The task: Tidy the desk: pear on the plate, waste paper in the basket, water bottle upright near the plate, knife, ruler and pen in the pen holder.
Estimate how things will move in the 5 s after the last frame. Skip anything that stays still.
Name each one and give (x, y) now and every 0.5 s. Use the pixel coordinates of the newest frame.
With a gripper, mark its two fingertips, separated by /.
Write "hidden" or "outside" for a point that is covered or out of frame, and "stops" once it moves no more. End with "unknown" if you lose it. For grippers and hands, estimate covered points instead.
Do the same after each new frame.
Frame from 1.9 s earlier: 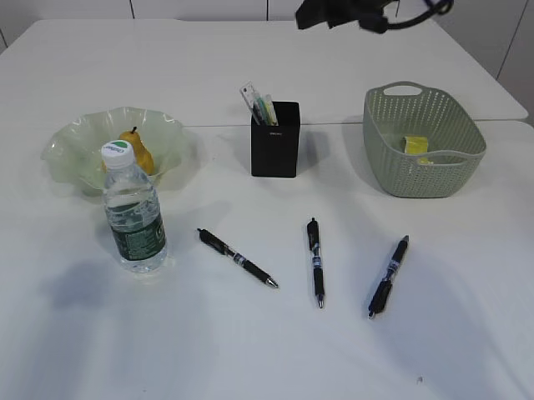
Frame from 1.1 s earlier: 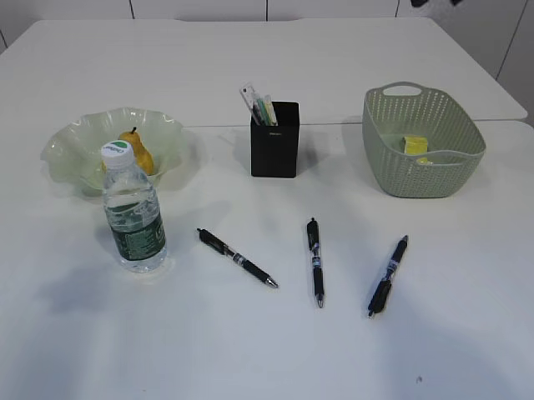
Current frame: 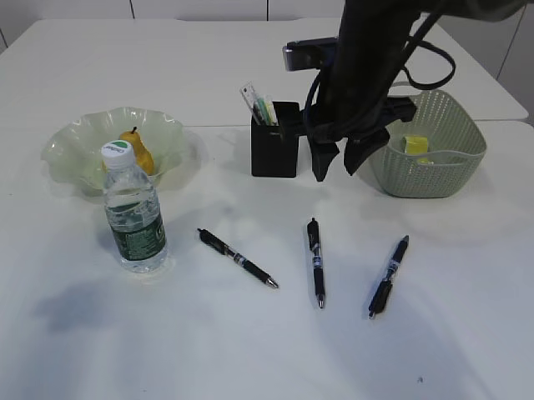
robot's right gripper: (320, 174)/(346, 168) (304, 201)/(328, 197) (295, 216)/(319, 214) (298, 220)/(322, 218) (300, 224)/(324, 222) (302, 225)/(325, 222) (302, 228)/(324, 225) (303, 227)/(324, 225) (303, 229)/(324, 227) (305, 233)/(320, 232) (309, 233)/(316, 232)

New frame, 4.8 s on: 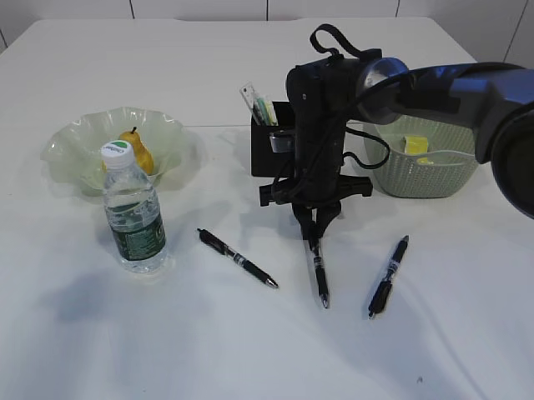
black ballpoint pen: (318, 262) (320, 243) (327, 226) (382, 250) (377, 210) (342, 135) (304, 75) (283, 66) (284, 85) (288, 96) (278, 123)
robot's right gripper: (308, 233)/(317, 232) (309, 232)/(316, 231) (310, 193)/(318, 192) (355, 209)/(363, 207) (381, 196)/(389, 193) (320, 76)/(327, 74) (304, 25)/(311, 23) (274, 26)/(280, 25) (287, 50)/(293, 48) (285, 60)/(294, 59) (286, 69)/(305, 66)

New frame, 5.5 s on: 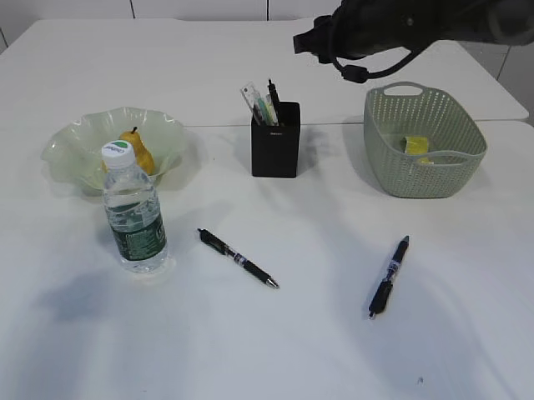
black ballpoint pen: (238, 258) (238, 258) (238, 258) (238, 258) (238, 258) (238, 258) (238, 258) (238, 258) (238, 258) (238, 258) (240, 241)
robot's right gripper: (316, 48)/(337, 43) (313, 100)/(335, 97) (270, 121)/(292, 116) (246, 126)/(261, 122) (230, 143)/(241, 141) (210, 201)/(227, 192) (203, 222)/(220, 211) (204, 244)/(221, 234) (205, 248)/(222, 238) (207, 251)/(223, 242) (215, 247)/(222, 242)

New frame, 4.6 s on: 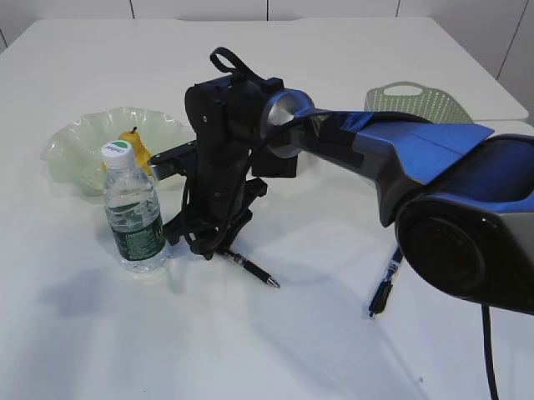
black ballpoint pen: (239, 258) (241, 235) (243, 211) (270, 164) (347, 184) (415, 229) (360, 155) (314, 87) (288, 69) (280, 81) (278, 105)
robot's right gripper: (207, 252)/(223, 242) (216, 246)/(223, 242) (219, 228)/(225, 224) (254, 150)/(260, 148) (327, 150)/(333, 148) (396, 218)/(403, 215) (343, 129)/(349, 127) (308, 58)/(314, 57) (284, 41)/(290, 40) (279, 62)/(284, 61) (278, 79)/(286, 77)

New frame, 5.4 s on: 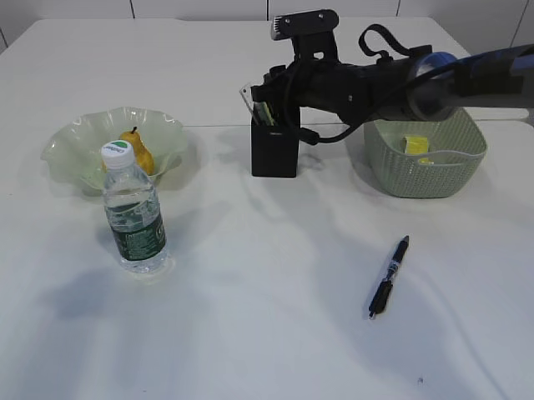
robot's right gripper: (273, 81)/(292, 77) (286, 73)/(306, 68) (336, 87)/(359, 79) (391, 72)/(418, 62) (426, 135)/(452, 121) (439, 194)/(459, 176) (413, 224)/(428, 205) (398, 230)/(414, 213) (399, 245)/(388, 222) (398, 268)/(376, 249) (408, 287)/(385, 271)

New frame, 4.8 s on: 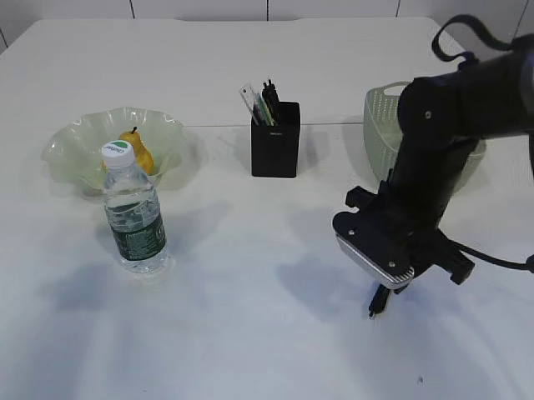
black ballpoint pen: (389, 277) (389, 277) (389, 277) (390, 278) (390, 279) (378, 286) (355, 237) (324, 169) (300, 93) (280, 75) (266, 57)
robot's right gripper: (399, 286)/(377, 269) (405, 285)/(382, 269) (401, 288)/(378, 272) (399, 287)/(383, 276) (395, 284)/(389, 280) (378, 293)/(373, 288) (352, 241)/(348, 235) (302, 207)/(301, 200) (295, 97)/(299, 92) (277, 77)/(281, 72) (263, 57)/(267, 53)

